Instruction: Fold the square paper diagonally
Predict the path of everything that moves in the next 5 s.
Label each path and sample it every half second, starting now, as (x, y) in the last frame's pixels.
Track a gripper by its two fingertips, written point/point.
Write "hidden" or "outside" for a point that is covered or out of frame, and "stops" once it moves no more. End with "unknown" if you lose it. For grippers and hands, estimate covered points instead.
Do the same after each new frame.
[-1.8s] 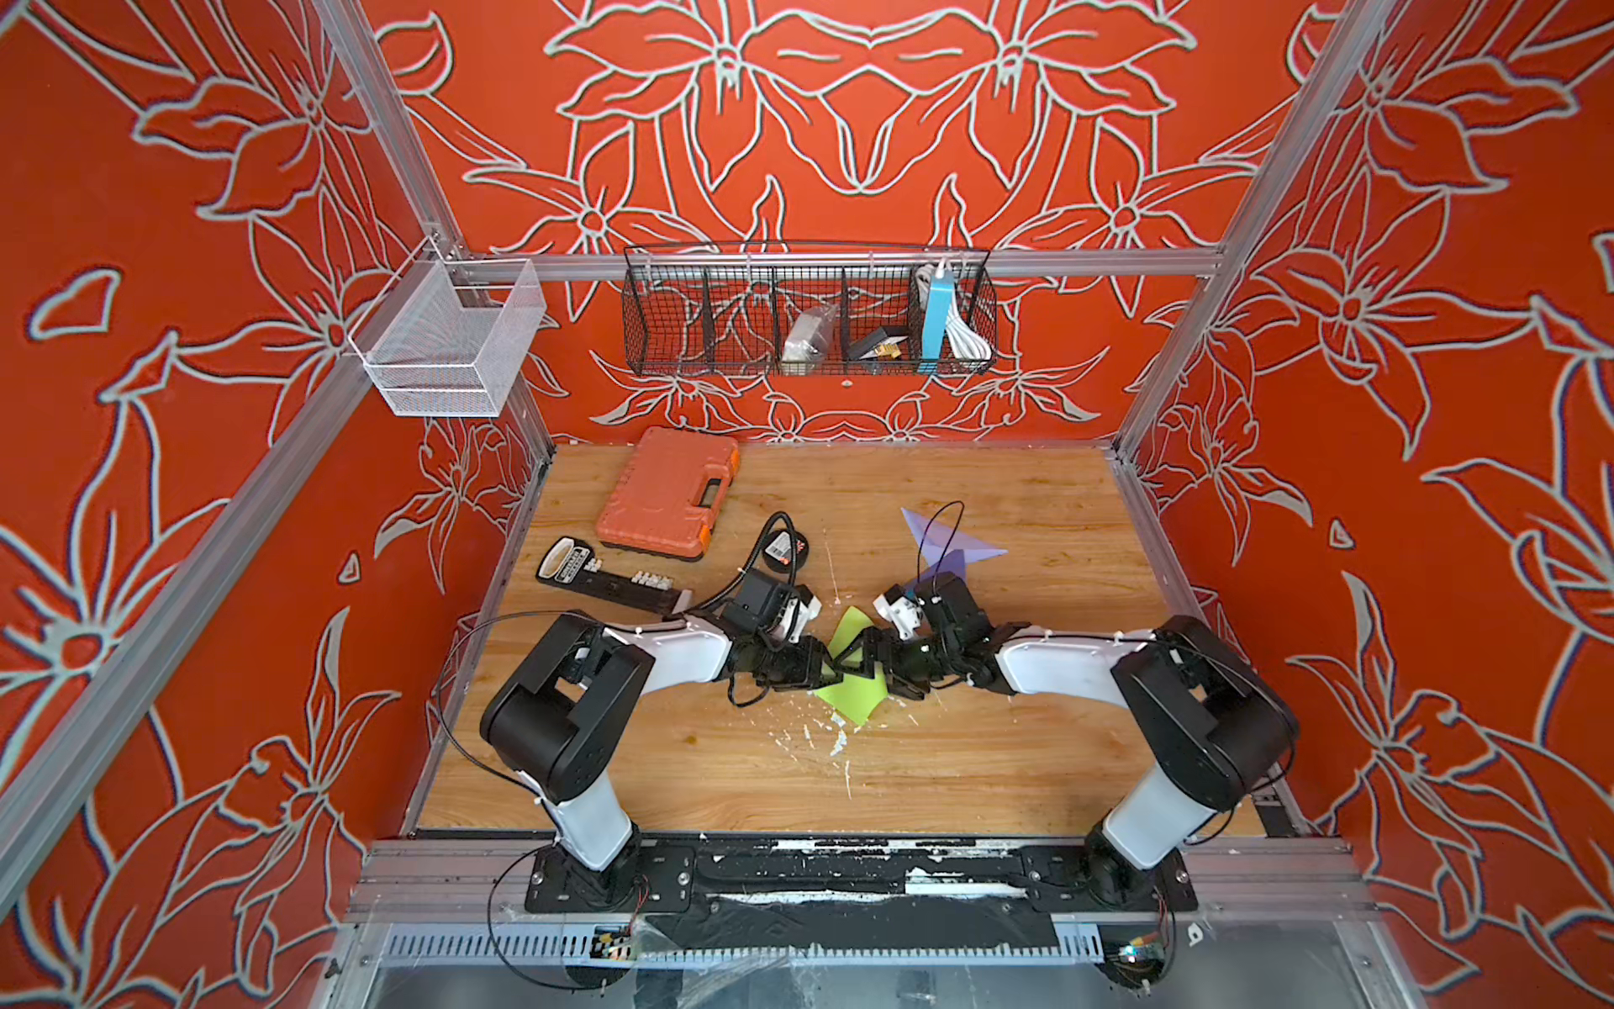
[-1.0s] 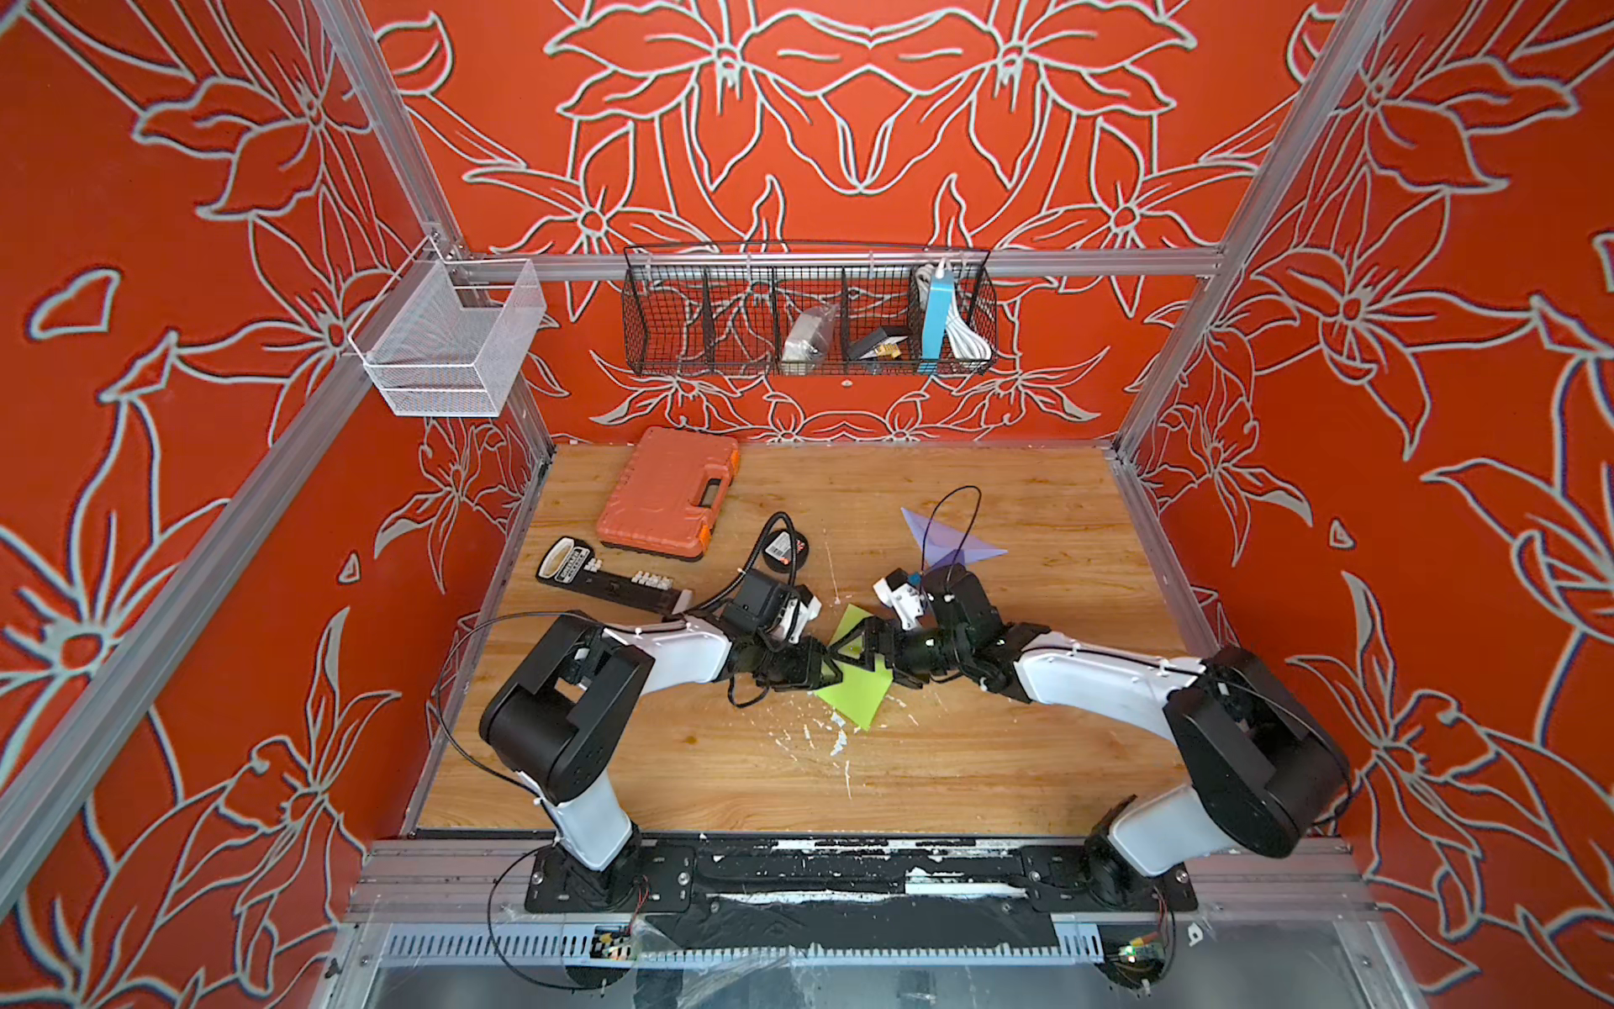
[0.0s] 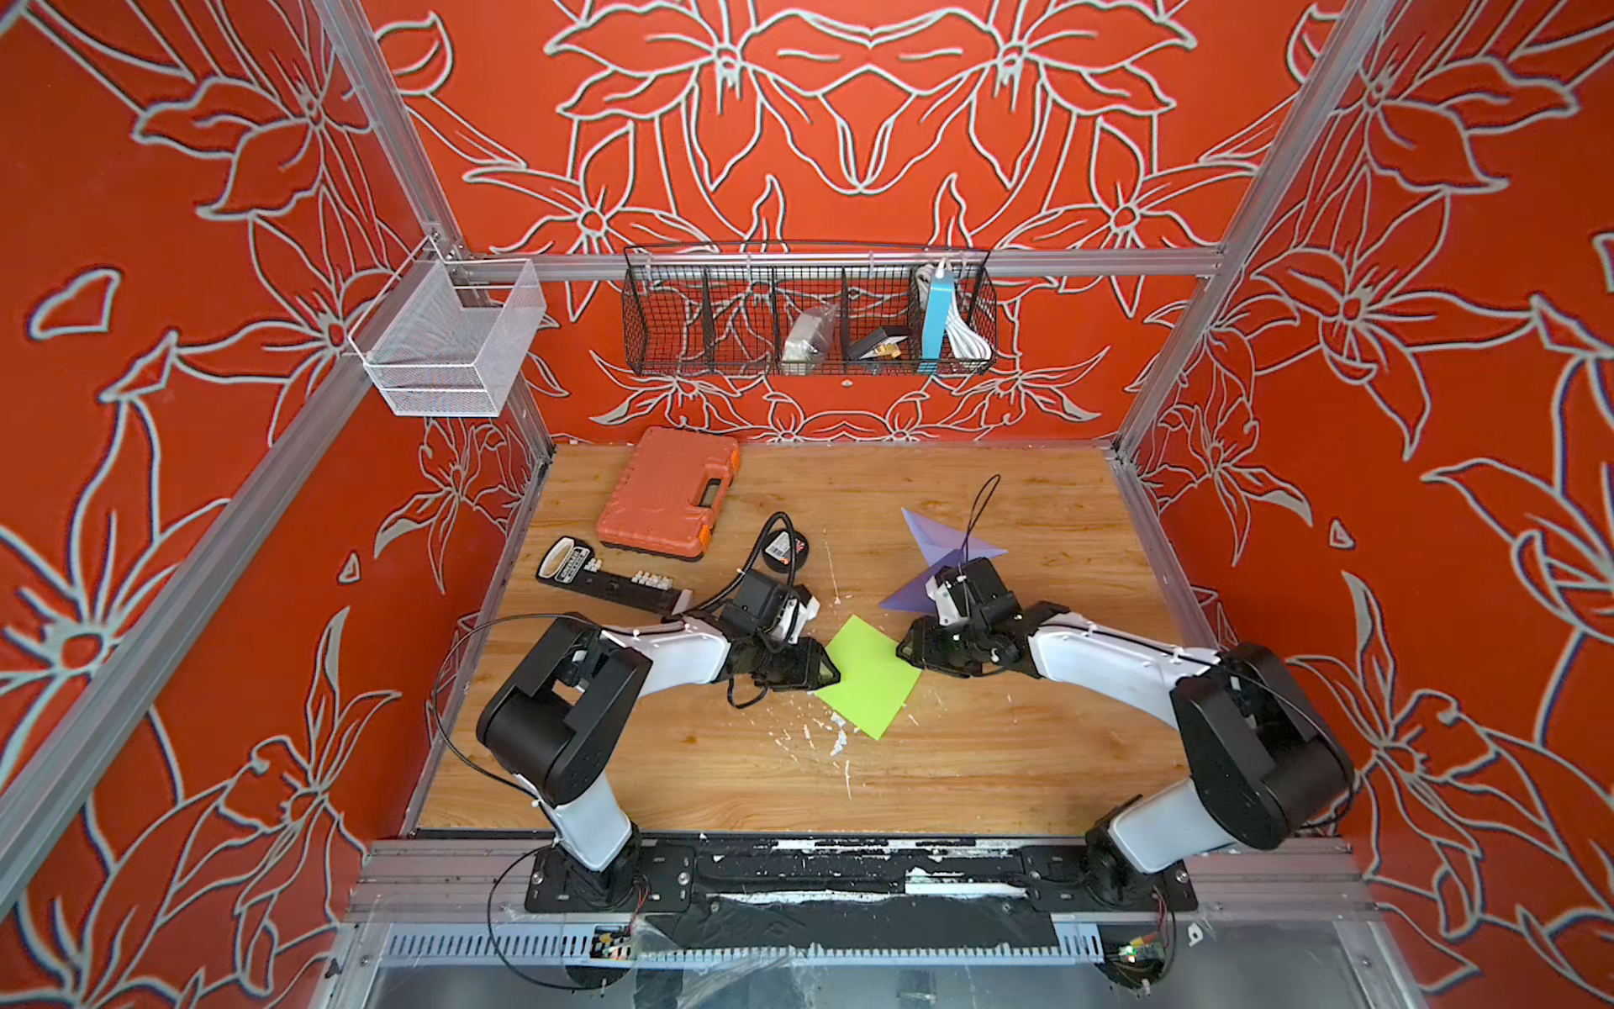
robot's right gripper: (897, 652)/(920, 658) (900, 659)/(911, 662) (893, 659)/(899, 660) (866, 658)/(869, 658) (843, 670)/(845, 670) (829, 665)/(832, 665) stops

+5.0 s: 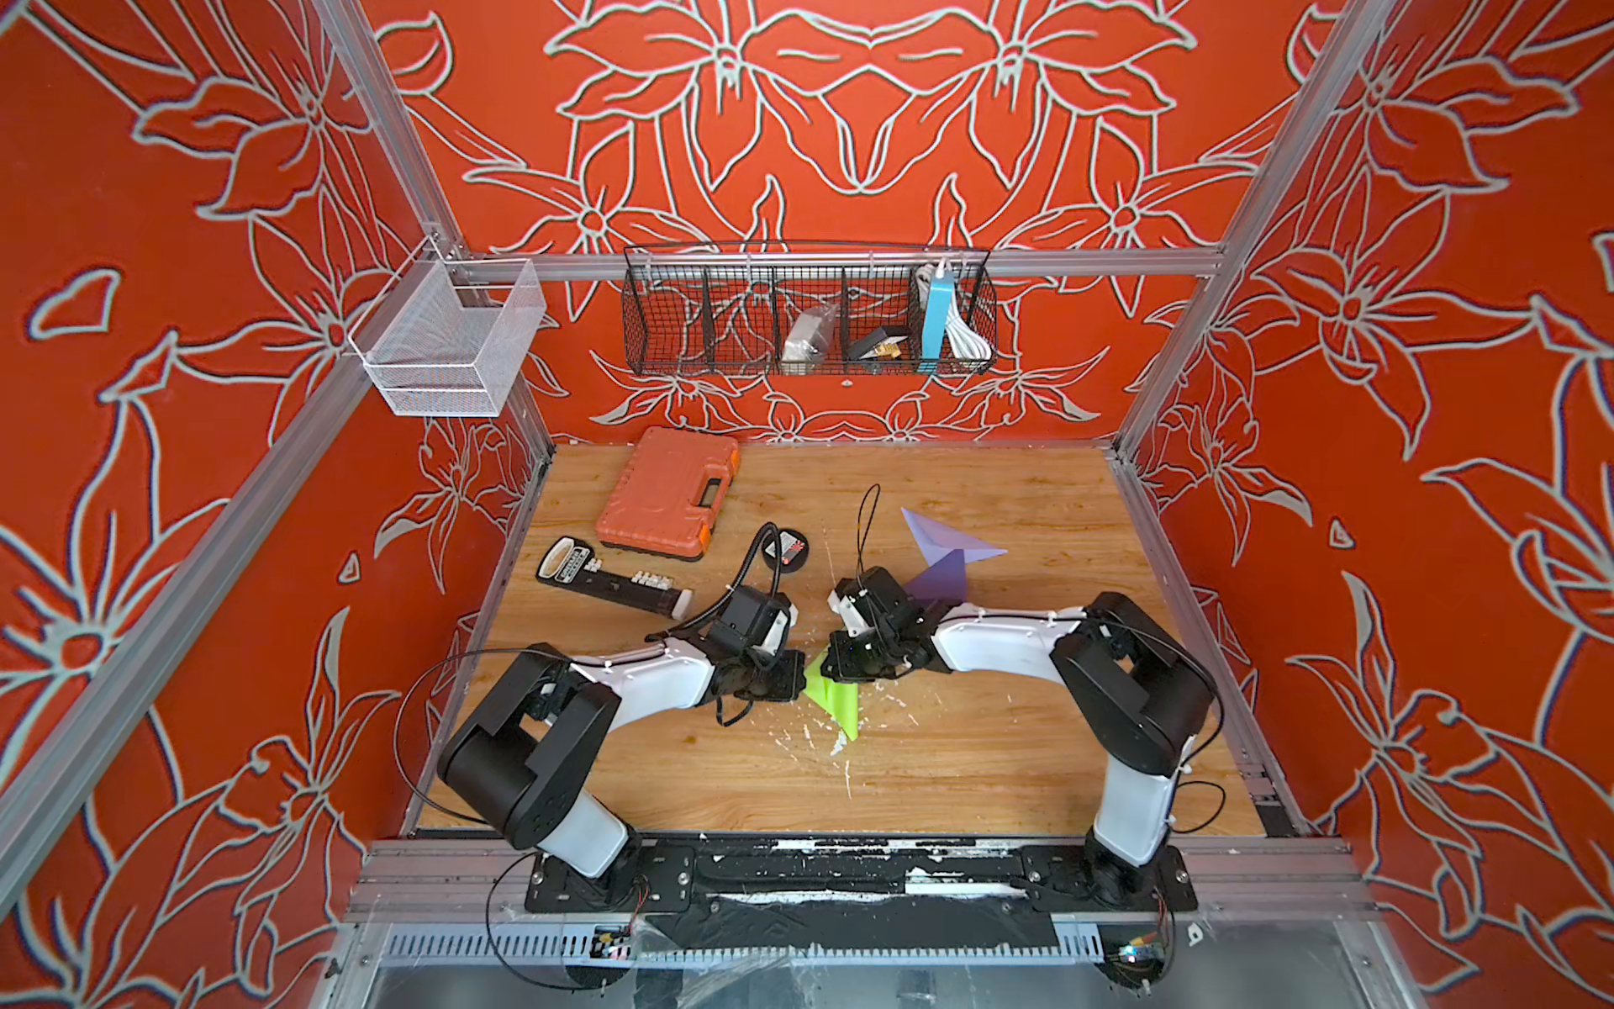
lime green square paper: (837, 686) (837, 686) (837, 686) (837, 689) (836, 689) (834, 690) (832, 691) (830, 693) (833, 698) (847, 704) (855, 719)

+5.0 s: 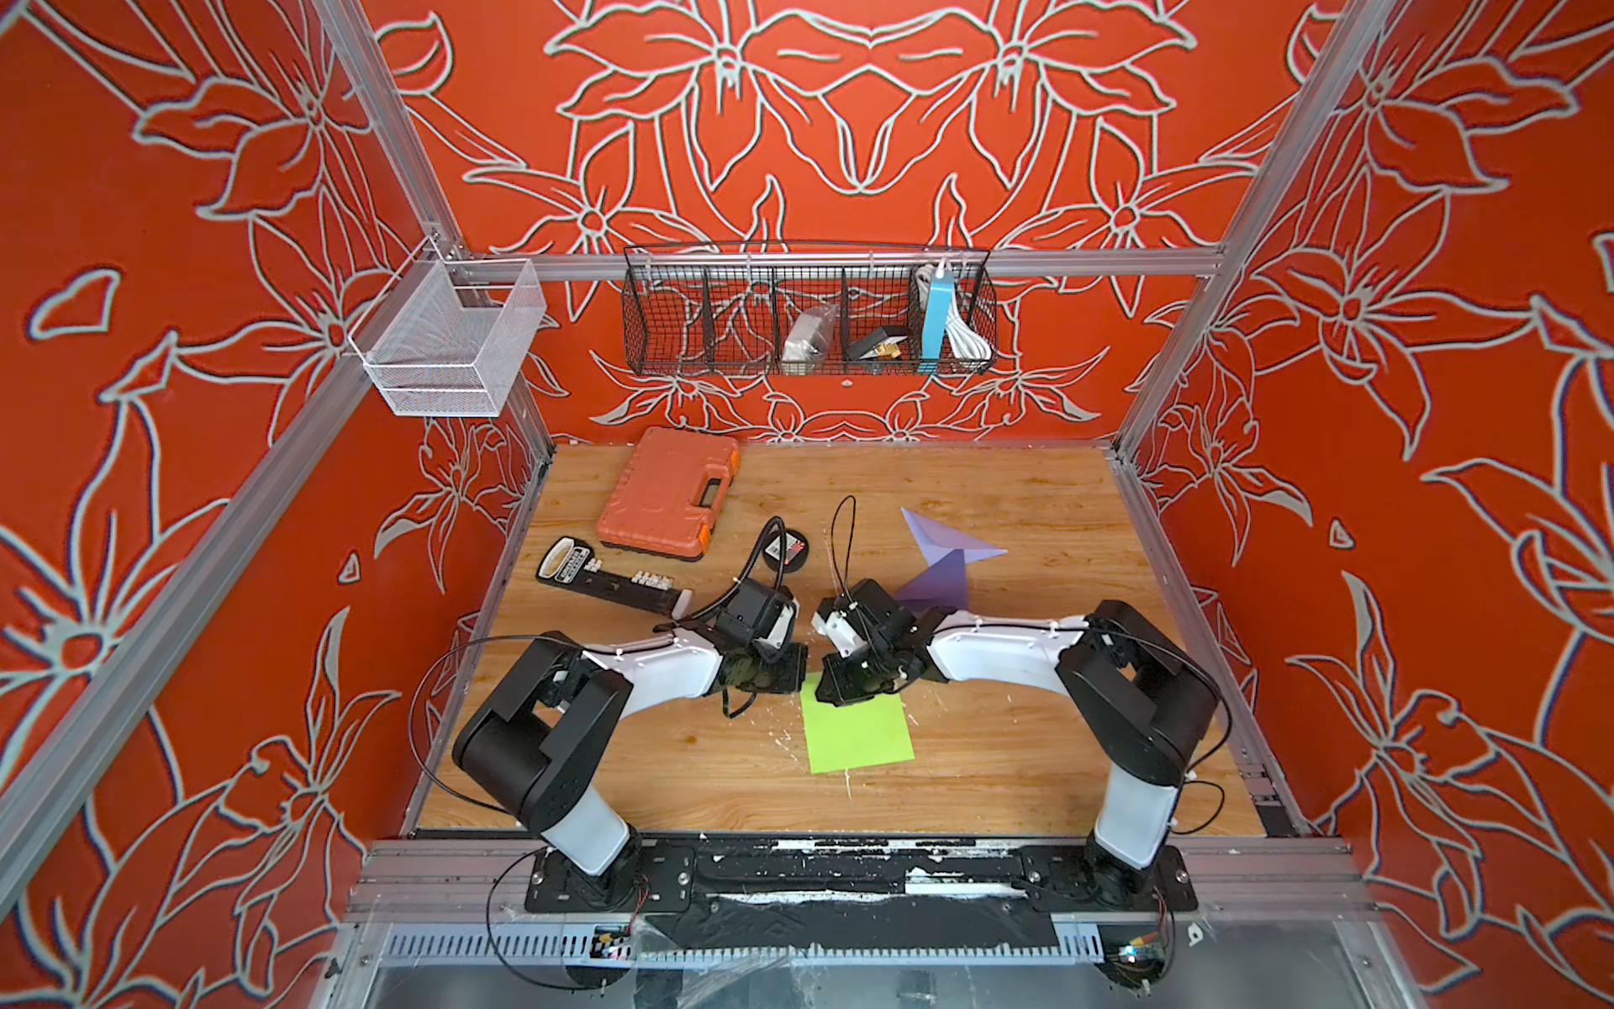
lime green square paper: (855, 719) (855, 719) (853, 710) (850, 701) (850, 700) (850, 700) (851, 701) (860, 697) (870, 687) stops
robot's left gripper: (804, 677)/(804, 677) (804, 676)/(804, 676) (803, 677)/(803, 677) (795, 674)/(801, 674) (814, 675)/(815, 675) (816, 678)/(818, 678) (823, 691)/(826, 691) (838, 692)/(839, 692) (844, 684)/(845, 684) stops
robot's right gripper: (816, 697)/(820, 697) (843, 706)/(848, 705) (854, 696)/(856, 696) (847, 688)/(847, 688) (845, 696)/(845, 696) (850, 682)/(868, 674) (893, 693)/(931, 693) (899, 693)/(934, 696) (906, 677)/(939, 686) (882, 663)/(911, 678) (851, 668)/(882, 684)

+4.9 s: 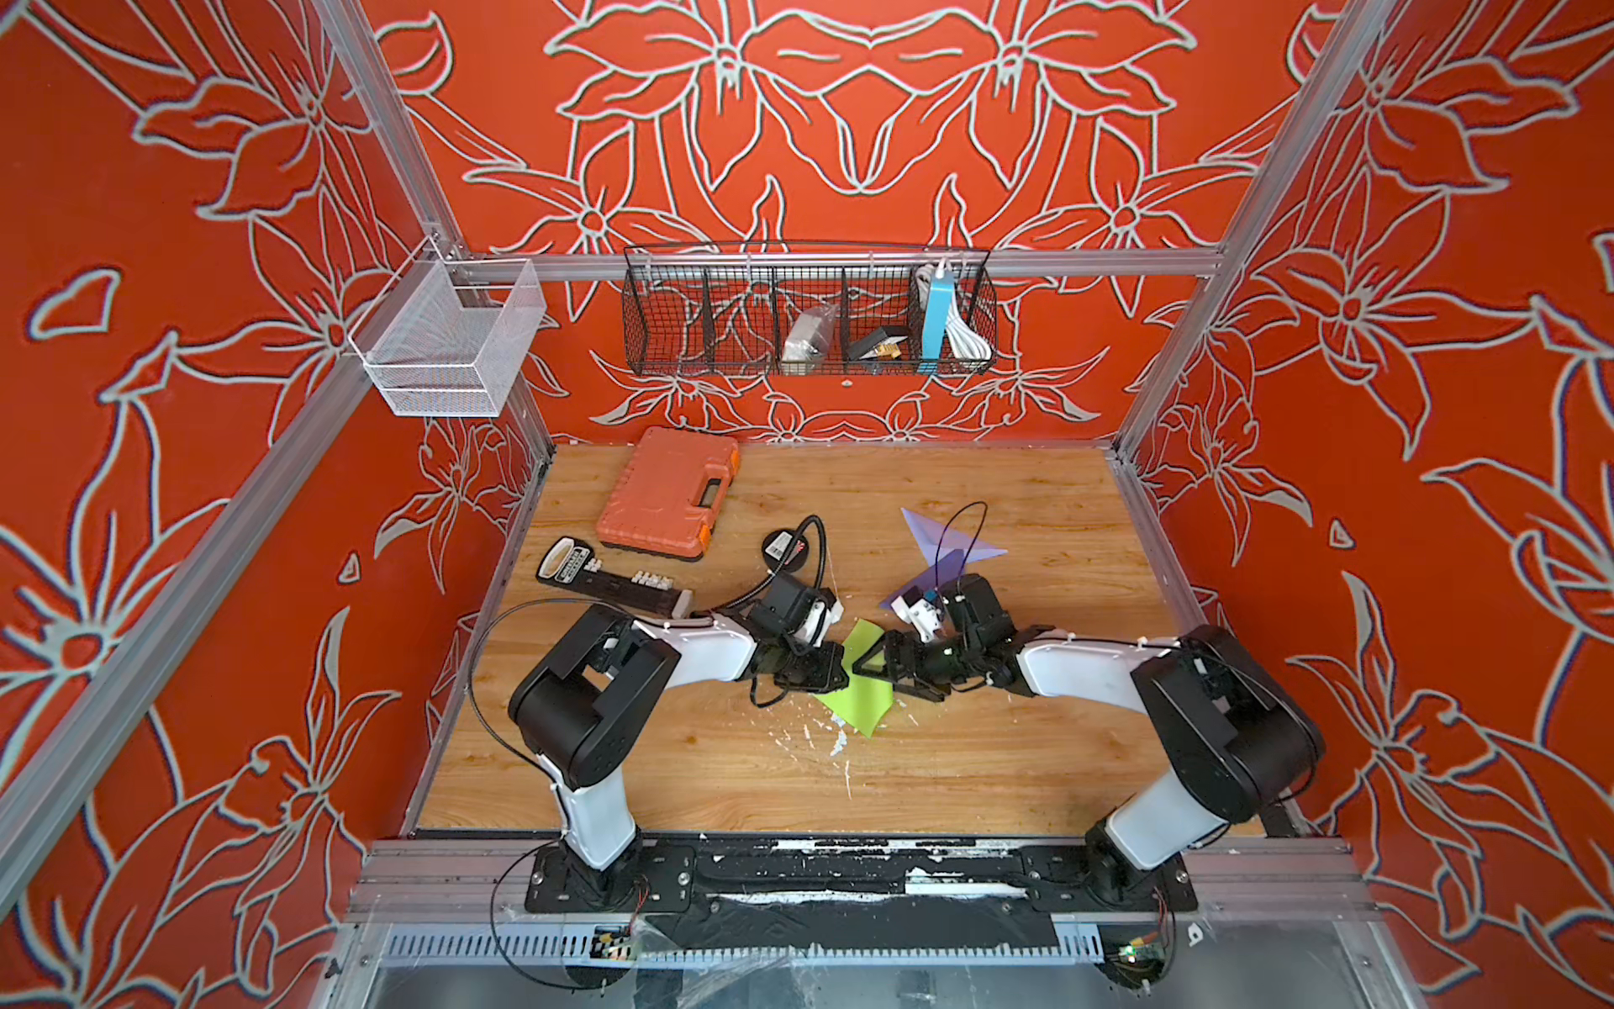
robot's right gripper: (854, 670)/(885, 685) (847, 653)/(876, 670) (857, 653)/(880, 665) (878, 659)/(898, 665) (886, 657)/(899, 660) (884, 657)/(896, 659) (871, 663)/(880, 664) (862, 660)/(867, 661) (854, 658)/(860, 658) (853, 666)/(858, 666) (847, 668)/(852, 669)

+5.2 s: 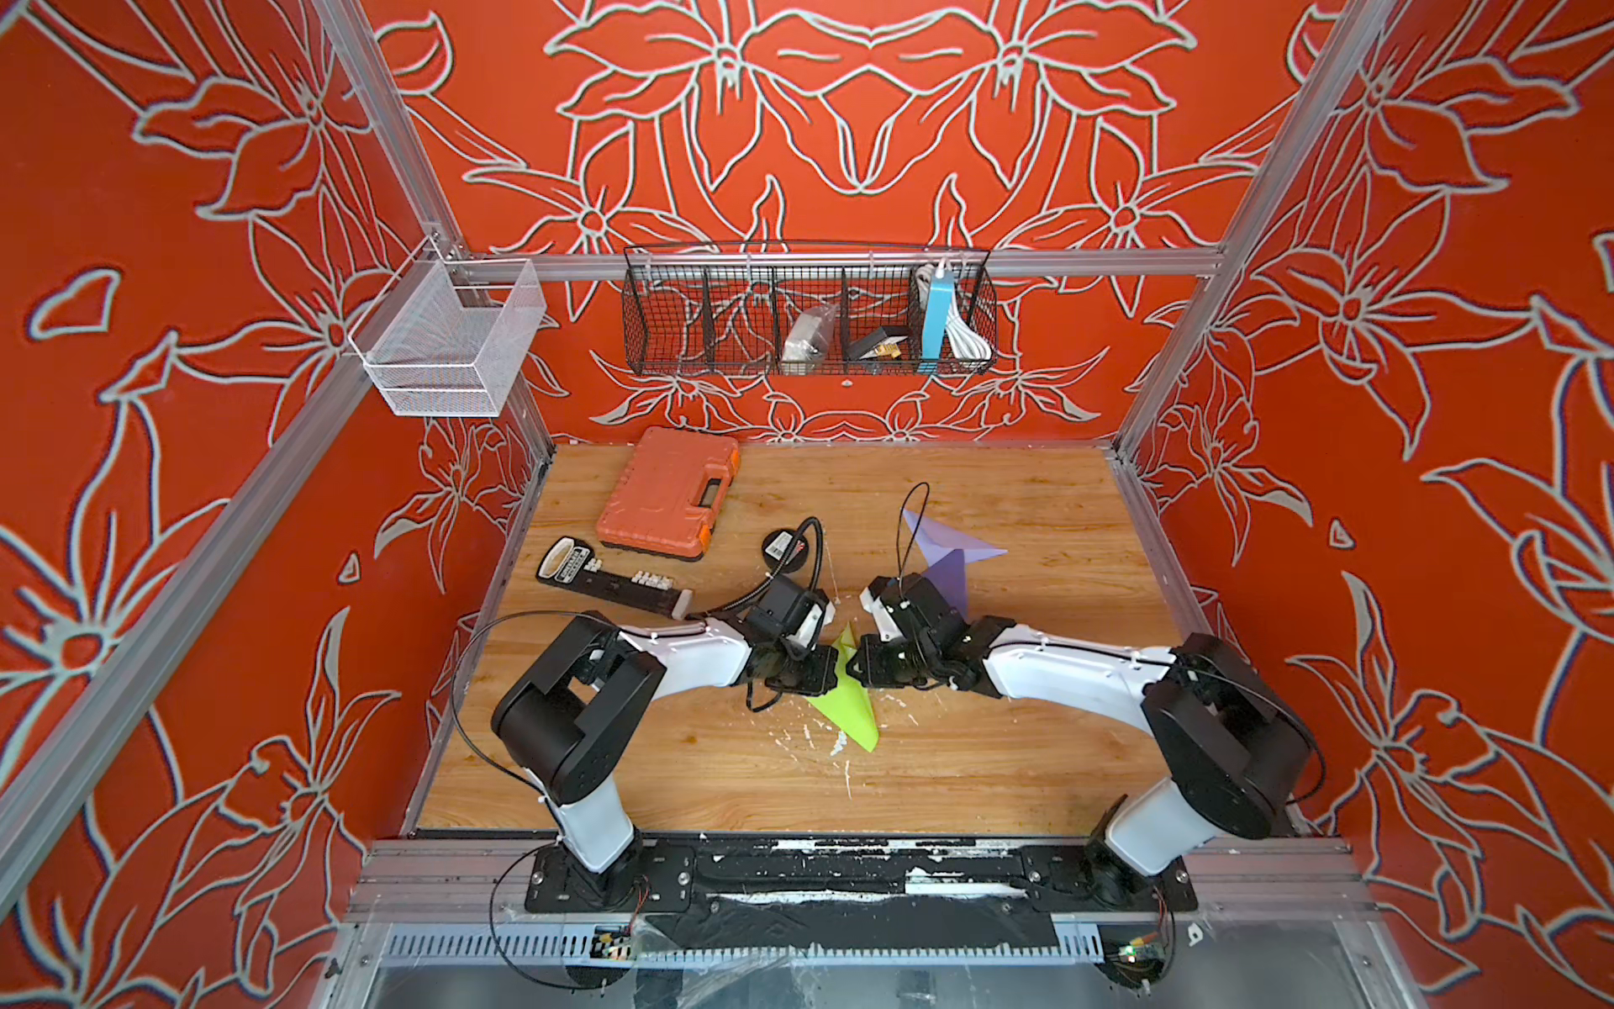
robot's left gripper: (837, 684)/(837, 684) (836, 684)/(836, 684) (834, 682)/(834, 682) (833, 681)/(833, 681) (829, 678)/(835, 678) (801, 676)/(801, 676) (804, 688)/(804, 688) (805, 686)/(805, 686) (810, 679)/(810, 679) stops
robot's right gripper: (846, 670)/(851, 670) (842, 677)/(849, 677) (834, 677)/(845, 677) (829, 677)/(850, 678) (876, 655)/(908, 658) (914, 664)/(935, 668) (911, 669)/(940, 675) (904, 679)/(936, 687) (897, 673)/(924, 681) (877, 662)/(907, 676) (842, 656)/(874, 669)

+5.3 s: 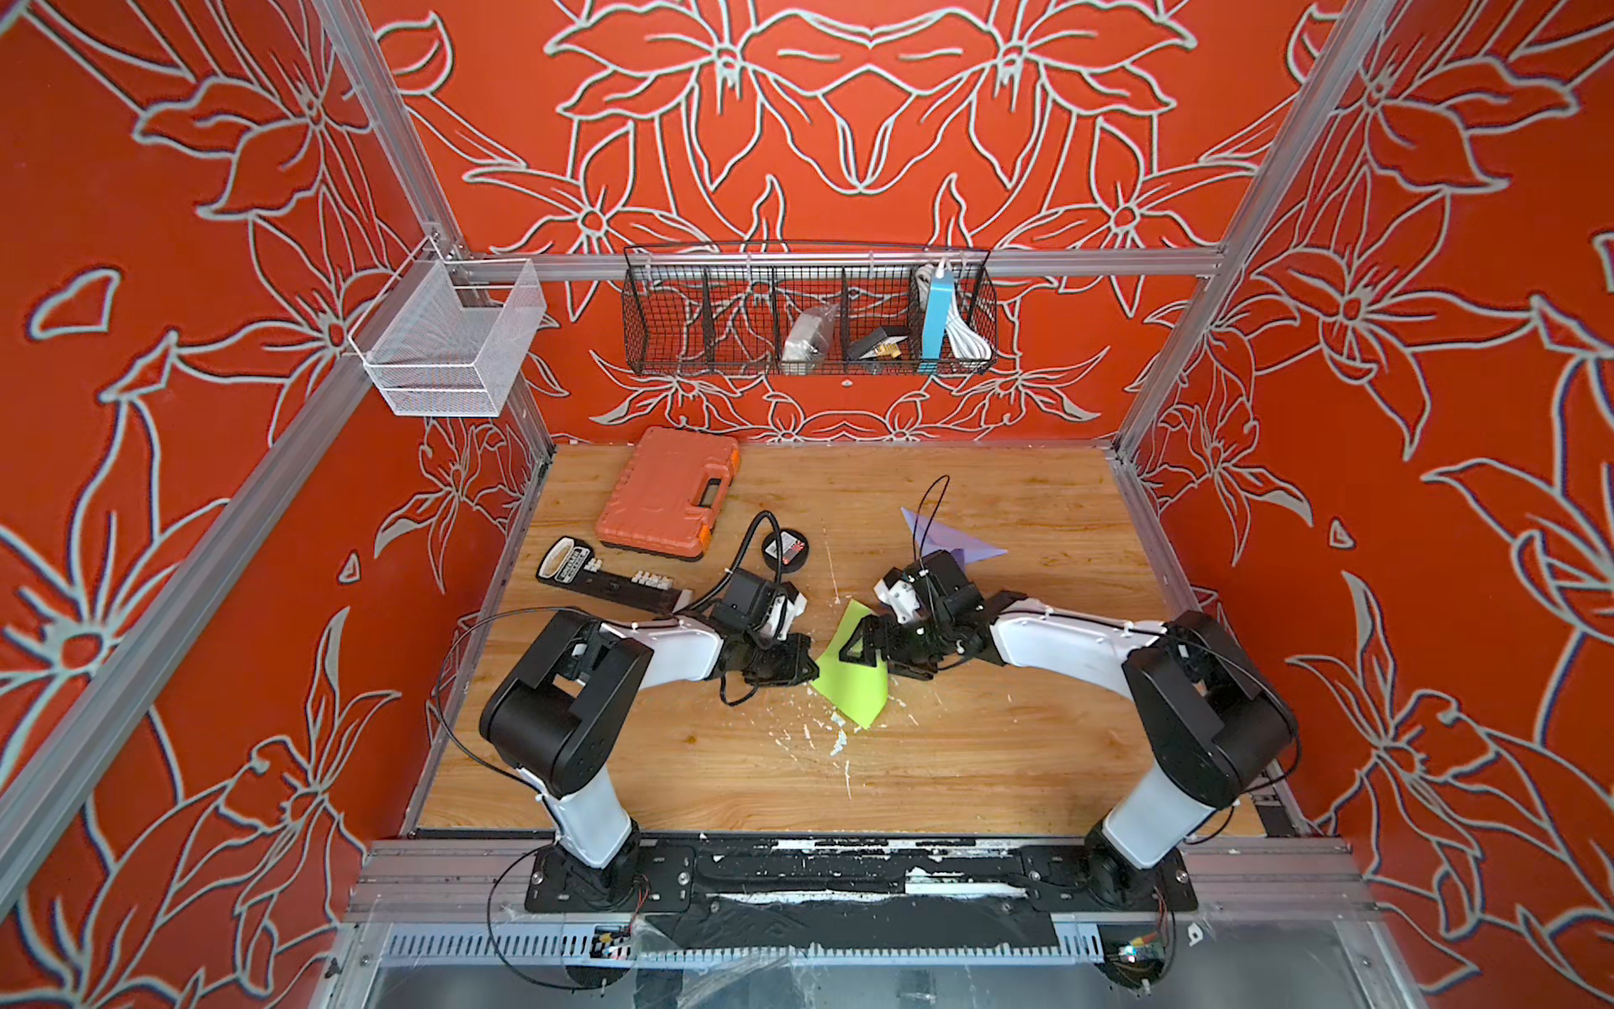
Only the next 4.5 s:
robot's right gripper: (842, 656)/(878, 666) (833, 642)/(863, 655) (829, 636)/(857, 649) (831, 637)/(856, 650) (839, 646)/(866, 658) (863, 654)/(882, 659) (877, 656)/(892, 658) (886, 653)/(894, 654) (881, 652)/(883, 652) (861, 658)/(864, 659)

